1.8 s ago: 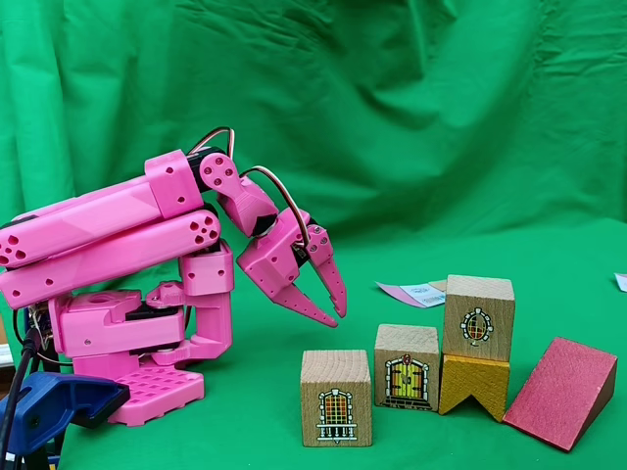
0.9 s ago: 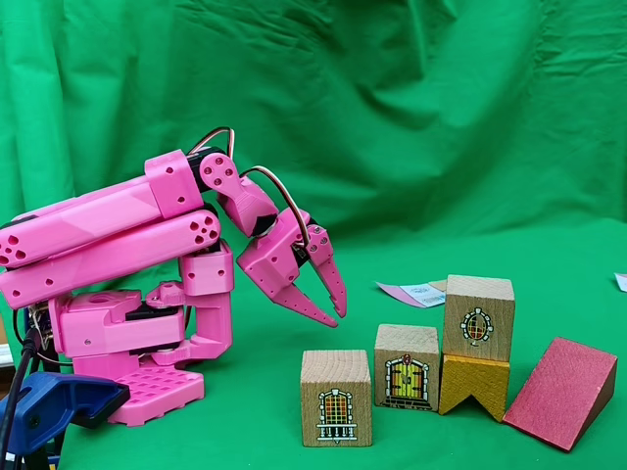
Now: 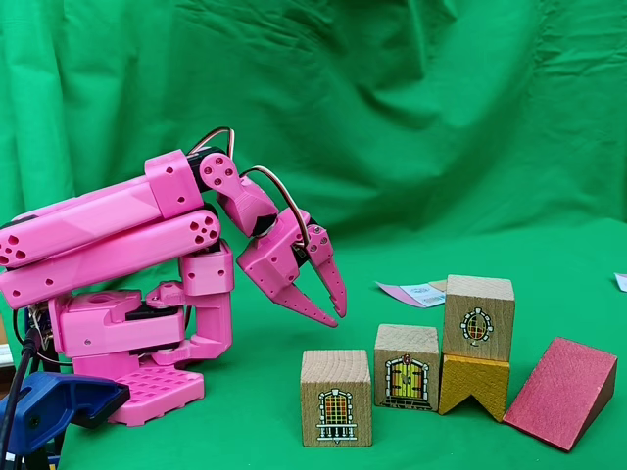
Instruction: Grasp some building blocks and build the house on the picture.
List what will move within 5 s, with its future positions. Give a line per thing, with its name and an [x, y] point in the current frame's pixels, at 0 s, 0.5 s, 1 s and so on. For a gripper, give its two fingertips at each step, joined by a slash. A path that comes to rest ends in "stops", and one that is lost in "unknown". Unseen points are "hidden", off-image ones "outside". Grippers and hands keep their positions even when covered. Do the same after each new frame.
pink robot gripper: [336, 325]/[343, 316] [336, 325]/[343, 316] [349, 306]/[355, 296] [363, 288]/[368, 276] [376, 269]/[380, 257] [371, 295]/[374, 284] [368, 312]/[369, 302] [321, 308]/[322, 299] [324, 316]/[325, 305] [341, 322]/[341, 311] [340, 337]/[346, 313]

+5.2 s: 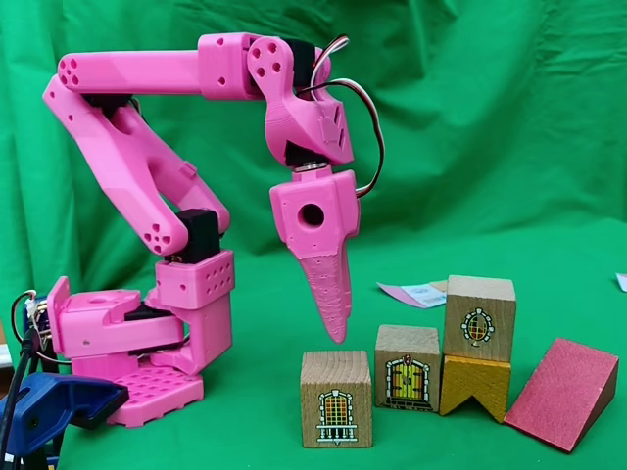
pink robot gripper: [339, 343]/[348, 313] [342, 350]/[353, 313] [337, 362]/[343, 316] [327, 375]/[330, 324] [338, 386]/[337, 333] [348, 395]/[342, 343] [337, 397]/[329, 345] [333, 398]/[322, 349] [351, 418]/[335, 367] [355, 422]/[340, 380] [357, 415]/[345, 379]

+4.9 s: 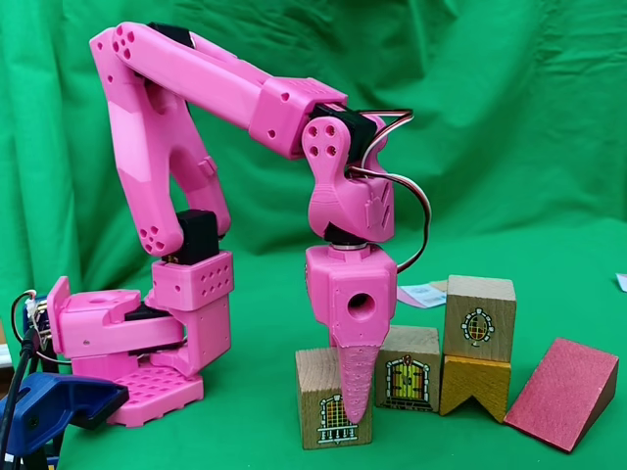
wooden cube with balcony window: [334, 398] [345, 372] [298, 344] [287, 311] [318, 292] [351, 278] [382, 277] [402, 282] [415, 284] [422, 286] [422, 286]
pink robot gripper: [355, 422]/[342, 386] [367, 385]/[356, 352] [317, 359]/[311, 328] [303, 328]/[303, 299] [332, 309]/[336, 282] [364, 295]/[369, 270] [397, 294]/[397, 269] [418, 299]/[415, 275] [430, 301]/[425, 277] [439, 302]/[433, 277] [439, 302]/[433, 277]

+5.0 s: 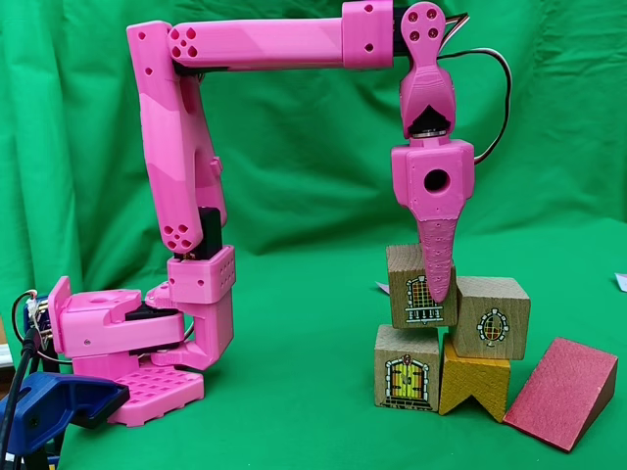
wooden cube with balcony window: [422, 286] [418, 289] [418, 289] [416, 300] [415, 307] stops
pink robot gripper: [439, 302]/[433, 277] [435, 305]/[429, 280] [435, 305]/[429, 280] [435, 304]/[428, 273] [438, 289]/[431, 255] [489, 260]/[474, 228] [571, 260]/[540, 235] [606, 284]/[558, 269] [625, 308]/[572, 299] [625, 331]/[583, 323] [625, 335]/[572, 327]

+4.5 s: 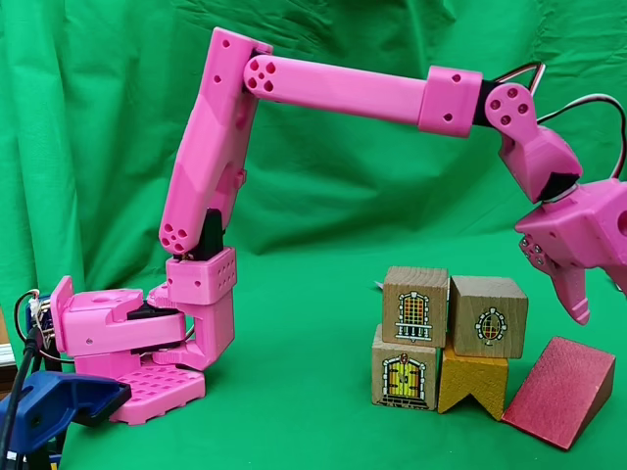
wooden cube with balcony window: [415, 307] [415, 307] [415, 307] [415, 307] [414, 306] [410, 305] [407, 305] [403, 305] stops
wooden cube with oval window: [490, 317] [490, 317] [490, 317] [490, 317] [483, 316] [477, 316] [474, 316] [471, 316] stops
red triangular roof block: [563, 393] [563, 393] [563, 393] [563, 393] [563, 393] [563, 393] [566, 394] [569, 395] [571, 396] [577, 396] [588, 388]
pink robot gripper: [625, 331]/[583, 323] [625, 335]/[572, 327] [625, 339]/[562, 330] [625, 343]/[552, 334] [625, 353]/[542, 340] [620, 354]/[536, 339] [621, 365]/[541, 348] [622, 375]/[546, 356] [623, 385]/[552, 365] [625, 379]/[558, 365] [625, 366]/[570, 358]

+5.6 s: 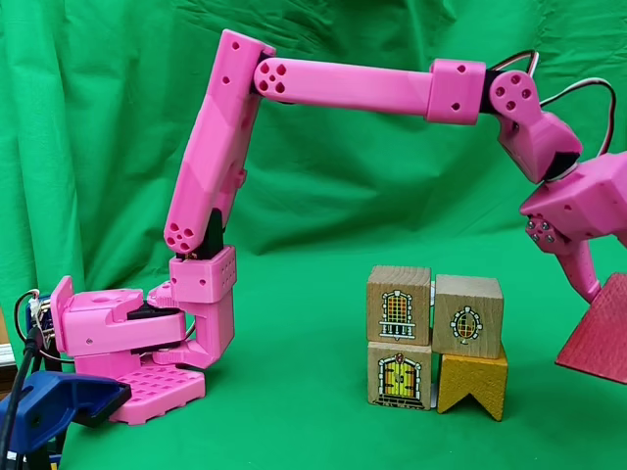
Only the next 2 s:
red triangular roof block: [612, 330] [618, 280] [598, 226] [539, 215] [505, 208]
pink robot gripper: [625, 301]/[599, 301] [625, 248]/[611, 253] [625, 189]/[601, 192] [573, 191]/[537, 185] [541, 192]/[499, 181]

